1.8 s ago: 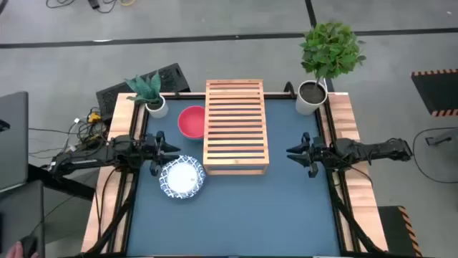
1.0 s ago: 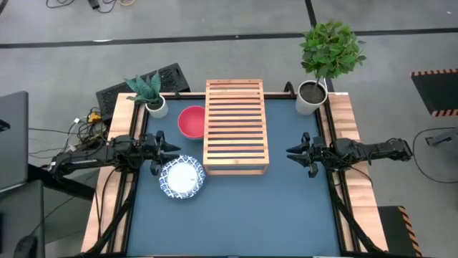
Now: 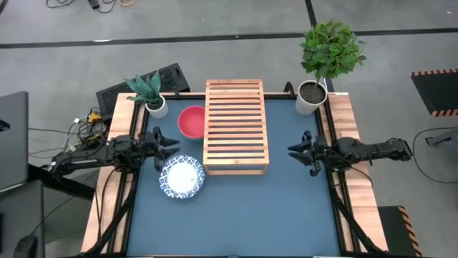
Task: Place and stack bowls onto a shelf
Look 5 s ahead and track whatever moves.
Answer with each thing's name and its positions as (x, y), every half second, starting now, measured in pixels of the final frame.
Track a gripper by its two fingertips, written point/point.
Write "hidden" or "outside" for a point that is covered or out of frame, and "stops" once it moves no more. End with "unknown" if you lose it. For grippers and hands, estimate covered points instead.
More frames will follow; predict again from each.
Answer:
robot's left gripper: (180, 142)/(181, 149) (178, 137)/(180, 142) (173, 127)/(175, 132) (175, 122)/(178, 126) (182, 111)/(187, 116) (182, 108)/(187, 111) (180, 107)/(185, 110) (183, 110)/(185, 112) (184, 112)/(184, 112) (184, 112)/(184, 112) (184, 107)/(184, 107)
robot's right gripper: (291, 152)/(289, 147) (293, 150)/(291, 145) (293, 150)/(291, 145) (297, 132)/(297, 127) (300, 122)/(302, 119) stops

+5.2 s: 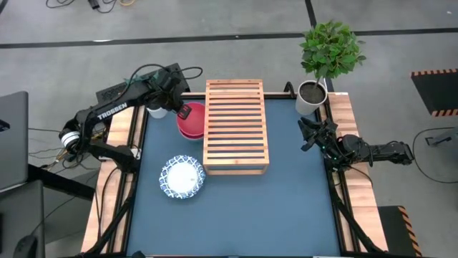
red bowl: (192, 119) (189, 118) (188, 113) (187, 104) (199, 94) (217, 87) (225, 82) stops
robot's left gripper: (183, 107)/(183, 107) (179, 106)/(179, 106) (177, 98)/(177, 98) (174, 90)/(174, 90) (188, 80)/(188, 80) (206, 76)/(206, 76) (214, 70)/(214, 70) (214, 73)/(214, 73) (215, 70)/(219, 73) (189, 80)/(193, 85) (186, 105)/(190, 110)

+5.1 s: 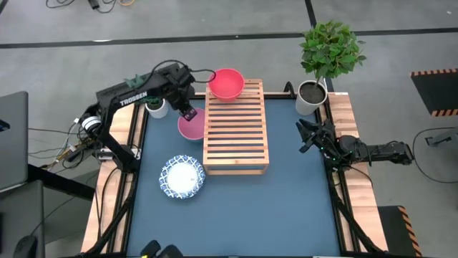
pink bowl: (193, 124) (193, 124) (192, 124) (192, 122) (191, 118) (187, 107) (188, 88) (203, 66) (217, 63) (226, 72) (227, 75)
robot's left gripper: (184, 108)/(188, 113) (182, 109)/(186, 114) (184, 112)/(184, 112) (184, 111)/(184, 111) (183, 107)/(183, 107) (176, 96)/(176, 96) (173, 72)/(173, 72) (189, 55)/(189, 55) (203, 53)/(203, 53) (213, 62)/(213, 62) (214, 65)/(214, 65)

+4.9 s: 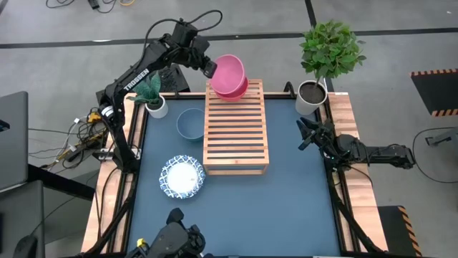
robot's left gripper: (214, 64)/(214, 64) (214, 65)/(214, 65) (214, 61)/(218, 65) (222, 58)/(223, 59) (222, 62)/(222, 62) (218, 61)/(218, 61) (232, 72)/(233, 74) (248, 76)/(249, 76) (248, 78)/(248, 78) (227, 60)/(227, 60) (225, 66)/(225, 67)

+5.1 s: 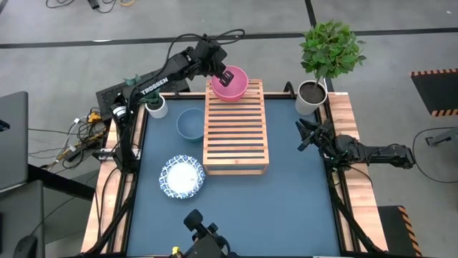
robot's left gripper: (224, 65)/(225, 66) (221, 63)/(221, 64) (213, 61)/(213, 62) (191, 73)/(195, 77) (185, 87)/(190, 93) (185, 98)/(189, 104) (184, 105)/(189, 111) (181, 108)/(187, 113) (182, 111)/(185, 114) (184, 113)/(184, 113) (185, 114)/(185, 114)

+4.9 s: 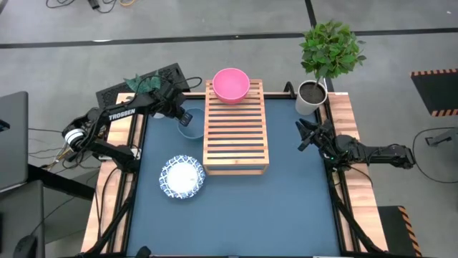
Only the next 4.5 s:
blue bowl: (193, 124) (194, 118) (189, 104) (184, 90) (193, 66) (214, 64) (223, 71) (225, 75) (227, 77) (229, 78)
robot's left gripper: (185, 114)/(185, 114) (185, 106)/(185, 106) (179, 95)/(179, 95) (172, 79)/(172, 79) (176, 52)/(176, 52) (201, 51)/(201, 51) (211, 60)/(211, 60) (213, 62)/(213, 62) stops

